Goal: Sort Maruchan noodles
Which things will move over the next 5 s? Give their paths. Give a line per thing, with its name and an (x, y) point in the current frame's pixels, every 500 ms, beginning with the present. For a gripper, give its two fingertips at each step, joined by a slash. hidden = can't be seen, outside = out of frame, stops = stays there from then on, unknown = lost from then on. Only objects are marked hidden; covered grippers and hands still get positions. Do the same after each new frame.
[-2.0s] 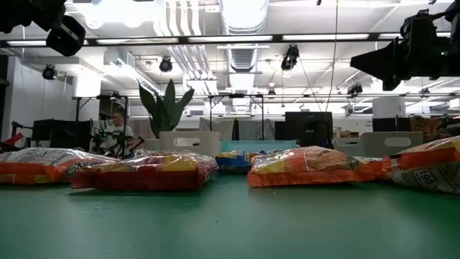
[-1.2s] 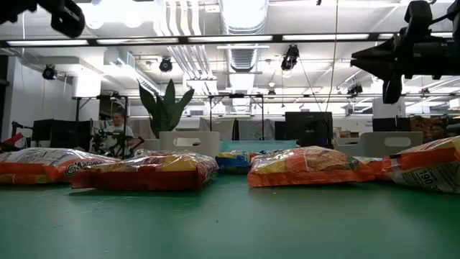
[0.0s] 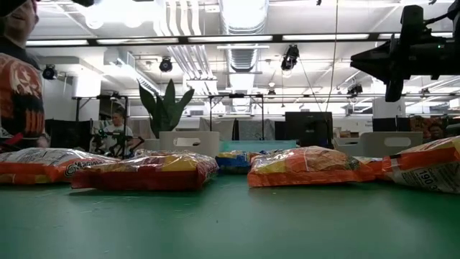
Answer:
blue and yellow ramen packet: (231, 161) (231, 161) (231, 161) (231, 161) (231, 161) (231, 161) (231, 161) (231, 161) (231, 161) (229, 161) (221, 161)
robot's left gripper: outside outside (194, 18)/(195, 15) (217, 49)/(218, 48) (222, 76)/(222, 76) (225, 93)/(226, 93) (230, 93)/(232, 93) (244, 84)/(247, 84) (266, 115)/(269, 117) (264, 122)/(268, 124) (268, 153)/(271, 156)
robot's right gripper: (349, 70)/(349, 73) (347, 58)/(347, 61) (335, 60)/(336, 63) (308, 71)/(309, 74) (317, 107)/(319, 109) (317, 134)/(319, 135) (308, 132)/(322, 140) (302, 134)/(320, 144) (300, 145)/(319, 155) (278, 150)/(294, 166) (292, 135)/(308, 153)

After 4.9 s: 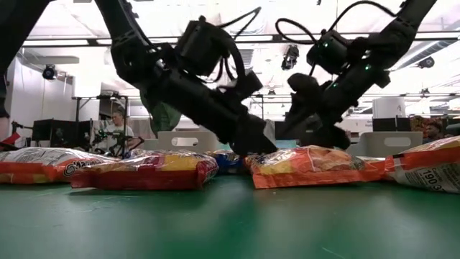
blue ramen packet: (280, 158) (282, 152) (284, 147) (283, 135) (280, 119) (278, 108) (276, 102) (274, 98) (274, 101) (295, 97) (341, 96)
robot's left gripper: (269, 147)/(272, 149) (262, 161)/(265, 164) (261, 162)/(264, 165) (262, 154)/(265, 157) (239, 120)/(241, 122) (209, 62)/(210, 62) (179, 42)/(181, 43) (175, 51)/(177, 51) stops
robot's right gripper: (283, 134)/(299, 153) (290, 145)/(306, 161) (270, 148)/(284, 170) (273, 147)/(279, 158) (273, 129)/(275, 134) (266, 81)/(267, 86) (262, 79)/(264, 82) (270, 106)/(273, 109) (269, 106)/(271, 108) (294, 99)/(297, 100) (341, 97)/(344, 97)

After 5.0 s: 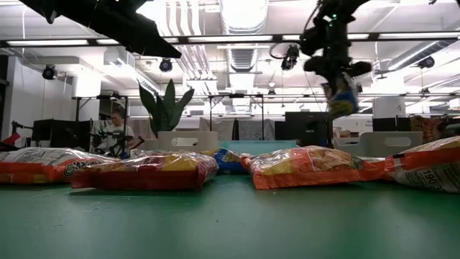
blue ramen packet: (341, 96) (358, 115) (352, 138) (349, 141) stops
robot's left gripper: (176, 53)/(178, 54) (176, 55)/(177, 56) (176, 54)/(177, 55) (176, 54)/(178, 55) (176, 53)/(178, 54) (175, 63)/(177, 62) (124, 109)/(127, 108) (102, 121)/(106, 122) (97, 144)/(98, 145) (93, 157)/(94, 158) (93, 160)/(93, 160)
robot's right gripper: (341, 97)/(344, 97) (354, 115)/(357, 115) (353, 144)/(357, 144) (346, 143)/(353, 143) (338, 122)/(345, 122) (317, 79)/(323, 82) (289, 52)/(292, 57) (285, 48)/(287, 52) (287, 51)/(288, 55) stops

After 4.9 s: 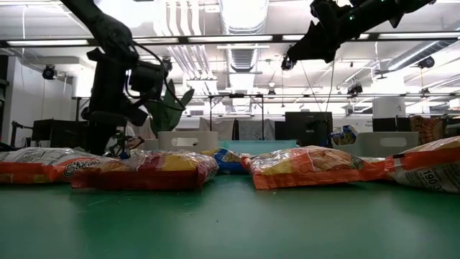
orange Maruchan ramen packet: (52, 166) (50, 166) (49, 167) (49, 167) (46, 168) (44, 168) stops
dark red ramen packet: (145, 171) (145, 171) (145, 171) (145, 171) (150, 172) (156, 172) (159, 172) (162, 173) stops
blue and yellow ramen packet: (219, 160) (219, 160) (219, 160) (219, 160) (223, 160) (227, 160) (229, 160) stops
robot's left gripper: (94, 160)/(94, 160) (100, 156)/(100, 156) (124, 117)/(124, 117) (87, 143)/(87, 143) (98, 170)/(98, 170) (136, 126)/(136, 126) (103, 129)/(105, 127) (87, 141)/(113, 126) (91, 151)/(119, 140) (94, 170)/(122, 160) (107, 164)/(119, 160)

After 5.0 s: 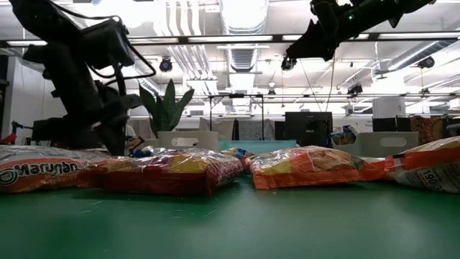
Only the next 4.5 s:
red and yellow ramen packet: (99, 160) (126, 127) (167, 88) (173, 90) (176, 53) (188, 18) (188, 6) (183, 4) (178, 6) (167, 44)
robot's left gripper: (107, 164)/(119, 160) (115, 129)/(115, 129) (173, 67)/(173, 67) (178, 71)/(179, 71) (174, 34)/(175, 34) outside outside outside outside (163, 5)/(163, 5)

